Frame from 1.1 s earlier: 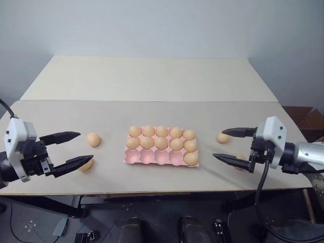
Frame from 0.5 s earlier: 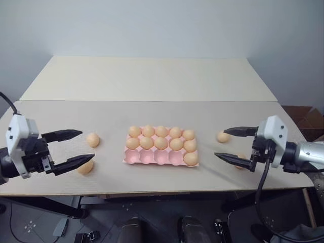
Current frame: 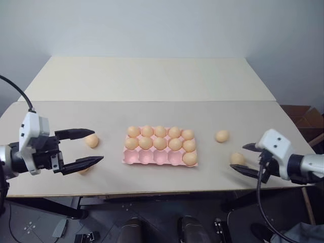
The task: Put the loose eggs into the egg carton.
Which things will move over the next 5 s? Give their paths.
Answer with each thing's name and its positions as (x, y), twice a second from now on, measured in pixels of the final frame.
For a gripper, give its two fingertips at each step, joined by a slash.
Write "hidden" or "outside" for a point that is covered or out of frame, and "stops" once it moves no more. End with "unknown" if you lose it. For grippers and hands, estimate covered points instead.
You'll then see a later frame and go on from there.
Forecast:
brown egg: (238, 160) (226, 149) (204, 142) (175, 155) stops
brown egg: (222, 137) hidden hidden (222, 137) (222, 137) (214, 137) (194, 138) (175, 139) (160, 146) (160, 152) (160, 156)
left gripper: (95, 132)/(104, 157) (95, 131)/(104, 157) (96, 132)/(105, 157) (96, 134)/(105, 159) (94, 137)/(103, 162) (92, 139)/(100, 164) (90, 138)/(99, 163) (89, 137)/(99, 162) (80, 138)/(91, 162) (61, 144)/(75, 165) (50, 151)/(66, 168)
right gripper: (242, 147)/(230, 165) (228, 141)/(218, 155) (205, 136)/(197, 146) (188, 138)/(179, 152) (218, 130)/(205, 151) (227, 137)/(216, 158) (202, 135)/(191, 154) (176, 132)/(167, 149) (172, 134)/(162, 151) (201, 130)/(190, 149) (223, 126)/(211, 148)

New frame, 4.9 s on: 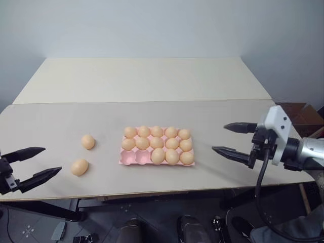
brown egg: (83, 166) (83, 166) (93, 157) (122, 148) (146, 155) stops
brown egg: (92, 140) (92, 140) (92, 140) (92, 140) (92, 140) (92, 140) (92, 140) (92, 140) hidden (121, 144) (128, 151)
left gripper: (46, 148)/(62, 168) (66, 160)/(84, 170) (87, 154)/(102, 161) (119, 142)/(129, 154) (136, 142)/(143, 157) (88, 132)/(103, 149) (56, 143)/(77, 154) (83, 134)/(100, 135) (92, 133)/(104, 137) (130, 138)/(135, 147) (115, 134)/(123, 149)
right gripper: (224, 127)/(212, 148) (220, 126)/(208, 147) (219, 126)/(207, 147) (220, 126)/(206, 147) (219, 126)/(205, 147) (218, 125)/(205, 146) (218, 123)/(206, 145) (220, 119)/(206, 140) (223, 117)/(207, 138) (223, 116)/(207, 136) (221, 119)/(205, 139)

